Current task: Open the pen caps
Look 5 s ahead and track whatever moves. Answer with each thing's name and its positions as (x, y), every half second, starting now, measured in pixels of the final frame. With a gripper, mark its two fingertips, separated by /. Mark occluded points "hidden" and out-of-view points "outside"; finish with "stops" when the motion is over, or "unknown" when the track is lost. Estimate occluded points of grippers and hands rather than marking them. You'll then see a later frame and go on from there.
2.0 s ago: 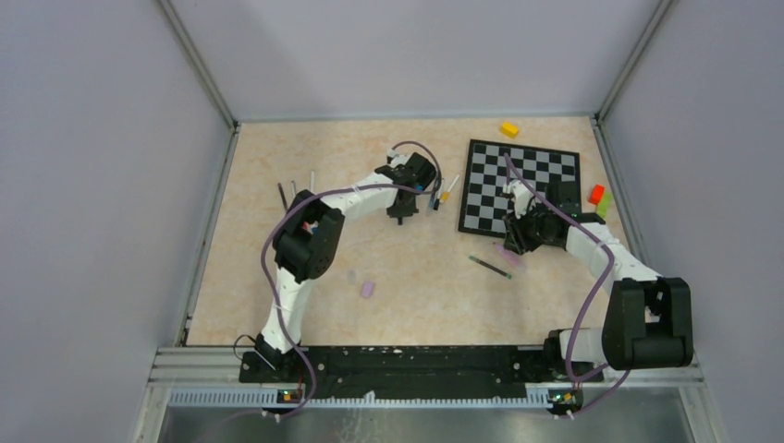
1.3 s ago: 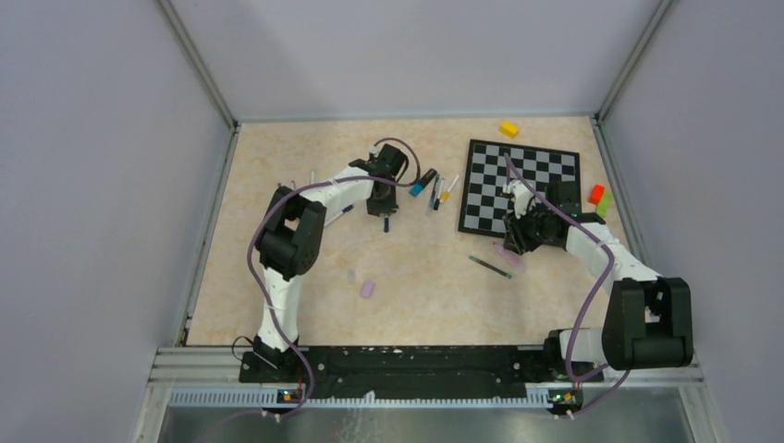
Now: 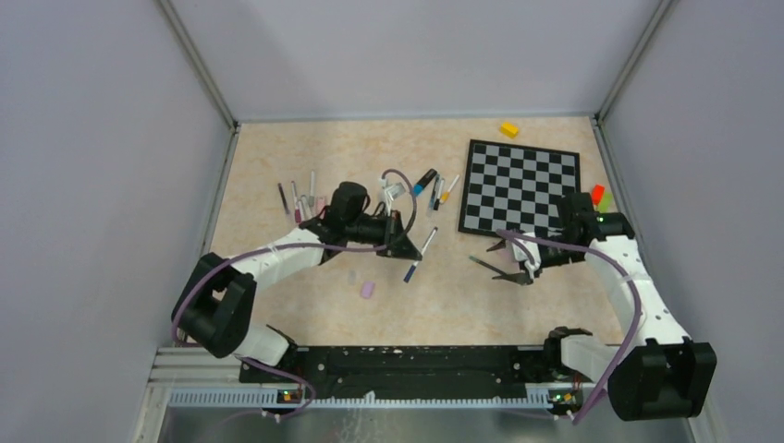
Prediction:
white marker pen: (424, 250) (448, 281) (460, 290) (468, 291) (475, 292) (466, 273) (464, 269) (463, 268) (470, 264) (496, 253) (512, 250)
dark blue pen cap: (409, 274) (431, 303) (443, 310) (449, 310) (453, 300) (445, 269) (442, 260) (440, 258) (437, 258) hidden hidden
robot's left gripper: (422, 257)/(422, 257) (448, 291)/(448, 291) (463, 294)/(463, 294) (466, 294)/(467, 294) (421, 253)/(435, 269) (403, 262)/(417, 273) (433, 251)/(444, 256) (446, 252)/(448, 253) (414, 215)/(414, 216) (390, 218)/(390, 218) (380, 264)/(380, 264)
robot's right gripper: (492, 276)/(487, 252) (483, 283)/(474, 262) (474, 293)/(467, 284) (468, 290)/(467, 288) (478, 292)/(477, 290) (468, 277)/(468, 275) (461, 273)/(461, 272) (459, 272)/(459, 271) (458, 275)/(458, 273) (491, 256)/(491, 255) (526, 269)/(527, 268)

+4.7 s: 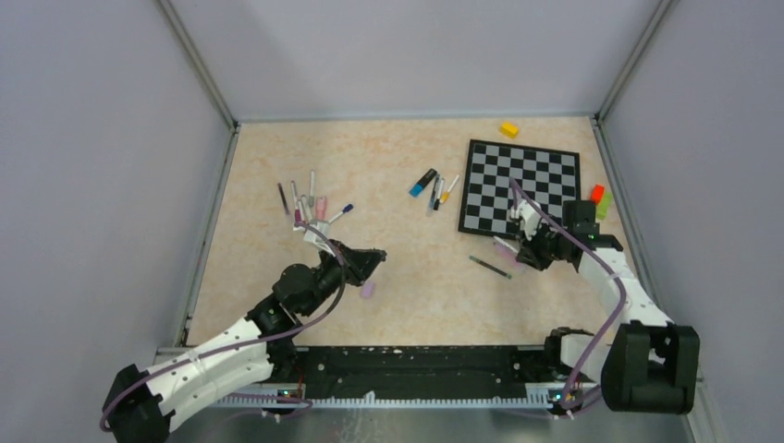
white marker pen: (508, 247) (514, 253) (521, 258) (516, 271) (518, 286) (517, 286) hidden (518, 275) (517, 286) (526, 287) (528, 288)
dark green pen: (490, 267) (490, 267) (490, 267) (485, 274) (473, 291) (463, 307) (452, 324) (452, 325) (477, 283) (487, 276) (488, 276)
lilac highlighter: (508, 256) (508, 256) (507, 256) (498, 269) (499, 269) hidden hidden (499, 267) hidden (496, 270) (496, 270)
robot's left gripper: (383, 250)/(384, 250) (378, 265)/(379, 265) (378, 267)/(378, 267) (378, 268)/(378, 268) (380, 271)/(381, 271) (379, 274)/(380, 274) stops
robot's right gripper: (518, 257)/(519, 255) (530, 269)/(531, 268) (532, 271)/(533, 270) (521, 282)/(523, 280) (518, 284)/(523, 279) (483, 290)/(485, 272) (449, 326)/(446, 300) (439, 321)/(437, 306) (463, 278)/(463, 277) (474, 269)/(477, 264) (476, 272)/(480, 265)

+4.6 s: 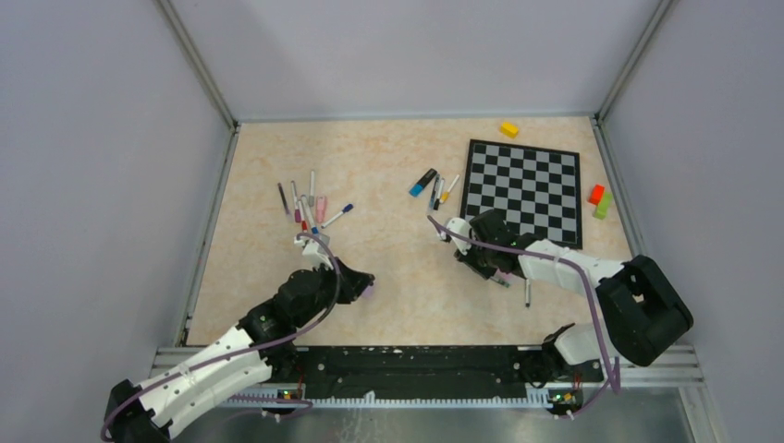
robot's left gripper: (371, 276)/(372, 276) (375, 276)/(375, 276) (377, 277)/(377, 277) (378, 280)/(379, 280) (383, 289)/(384, 289) (379, 287)/(386, 288) (376, 271)/(393, 275) (384, 203)/(412, 214) (405, 172)/(428, 185) (410, 175)/(426, 186) (417, 182)/(420, 184)
robot's right gripper: (475, 269)/(478, 263) (479, 270)/(483, 263) (474, 291)/(476, 285) (489, 275)/(491, 270) (492, 272)/(495, 266) (493, 273)/(496, 267) (493, 272)/(497, 266) (495, 270)/(499, 263) stops

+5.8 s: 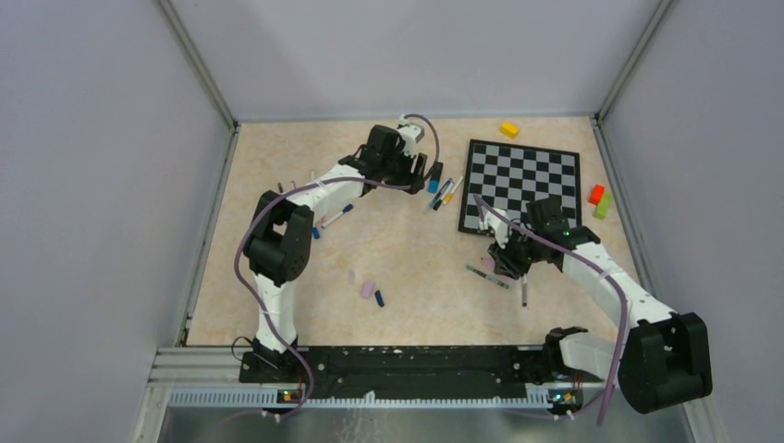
black highlighter with blue tip: (436, 174) (436, 174) (436, 174) (435, 173) (422, 180) (406, 202) (389, 230) (386, 236) (385, 240) (403, 252) (433, 272)
light blue highlighter cap: (432, 187) (432, 187) (432, 187) (430, 186) (416, 194) (399, 216) (382, 245) (378, 250) (376, 253) (393, 268) (420, 288)
robot's left gripper: (404, 177)/(423, 186) (420, 180)/(434, 184) (426, 174)/(440, 176) (431, 178)/(439, 180) (421, 182)/(427, 184) (388, 221)/(395, 223) (378, 240)/(390, 244) (372, 246)/(383, 249) (376, 246)/(383, 248) (394, 263)/(400, 265) (426, 284)/(431, 285)
robot's right gripper: (495, 271)/(499, 263) (495, 271)/(499, 263) (495, 271)/(499, 263) (495, 269)/(499, 261) (495, 269)/(500, 261) (496, 269)/(500, 261) (496, 269)/(500, 261) (496, 269)/(500, 261) (496, 269)/(500, 261) (484, 279)/(485, 259) (470, 293)/(461, 270)

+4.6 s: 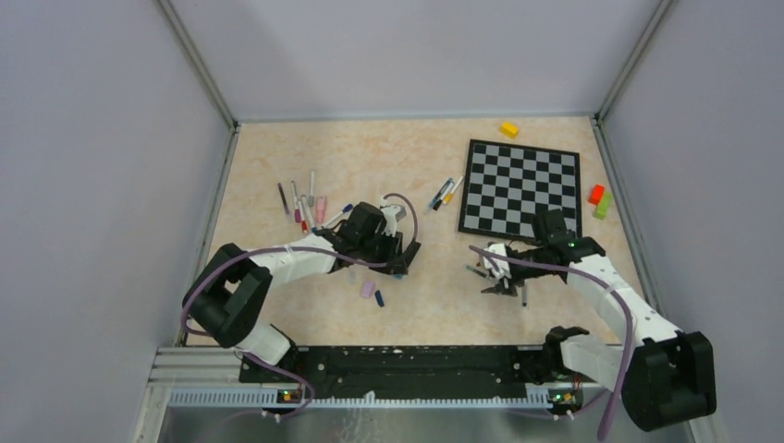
black highlighter with blue tip: (409, 256) (442, 278) (457, 288) (460, 286) (462, 279) (462, 273) (460, 272) (455, 275) (458, 269) (481, 254) (487, 250)
light blue highlighter cap: (399, 273) (427, 294) (442, 303) (444, 294) (443, 277) (442, 264) (440, 263) (421, 254) (389, 241) (387, 261) hidden
robot's left gripper: (401, 270)/(407, 271) (434, 291)/(438, 292) (449, 300)/(453, 301) (445, 283)/(456, 290) (409, 258)/(423, 274) (435, 259)/(444, 272) (447, 264)/(447, 265) (432, 267)/(433, 268) (382, 232)/(383, 234) (391, 275)/(393, 275) (393, 294)/(396, 294)
robot's right gripper: (481, 290)/(477, 266) (469, 294)/(459, 271) (462, 297)/(453, 285) (465, 298)/(464, 295) (463, 284)/(462, 282) (453, 279)/(452, 277) (451, 280)/(451, 278) (444, 283)/(443, 281) (451, 288)/(451, 286) (480, 261)/(481, 259) (486, 257)/(487, 255)

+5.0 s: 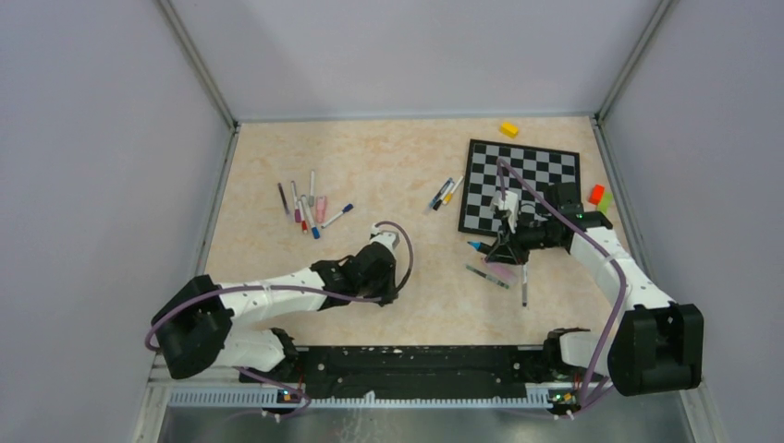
black highlighter with blue tip: (488, 250) (491, 252) (509, 255) (528, 259) (543, 263) (542, 272) stops
robot's left gripper: (393, 294)/(396, 295) (390, 290)/(397, 292) (387, 268)/(406, 272) (371, 260)/(398, 268) (371, 260)/(397, 268) (374, 263)/(400, 272) (382, 267)/(408, 276) (392, 242)/(420, 252) (408, 199)/(436, 208) (424, 191)/(434, 195) (422, 199)/(430, 203)
robot's right gripper: (486, 257)/(487, 255) (487, 258)/(488, 256) (514, 248)/(515, 246) (543, 258)/(545, 257) (538, 271)/(542, 270) (534, 275)/(541, 272) (536, 269)/(547, 265) (528, 258)/(539, 252) (513, 243)/(522, 235) stops

